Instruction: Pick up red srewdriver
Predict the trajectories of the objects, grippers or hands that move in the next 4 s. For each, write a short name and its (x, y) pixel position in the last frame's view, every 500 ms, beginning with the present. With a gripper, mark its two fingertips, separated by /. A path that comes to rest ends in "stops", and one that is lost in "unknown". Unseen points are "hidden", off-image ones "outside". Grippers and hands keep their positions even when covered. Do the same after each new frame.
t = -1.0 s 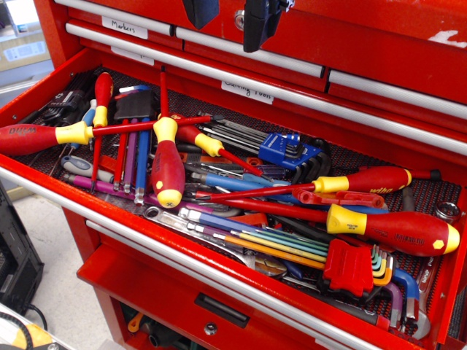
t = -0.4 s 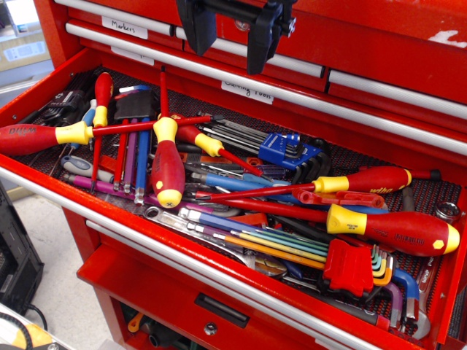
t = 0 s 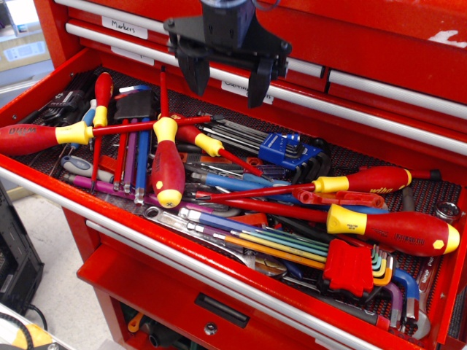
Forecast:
red and yellow screwdriver: (167, 157) (167, 157) (167, 157) (168, 158) (168, 158) (165, 160) (162, 162) (148, 126) (136, 99)
black robot gripper: (199, 96)/(253, 108) (167, 105)/(217, 114) (148, 125)/(193, 133) (155, 142)/(194, 147) (149, 149)/(187, 155) (149, 150)/(185, 156) (150, 151)/(183, 157) (141, 125)/(175, 135) (131, 104)/(169, 112)

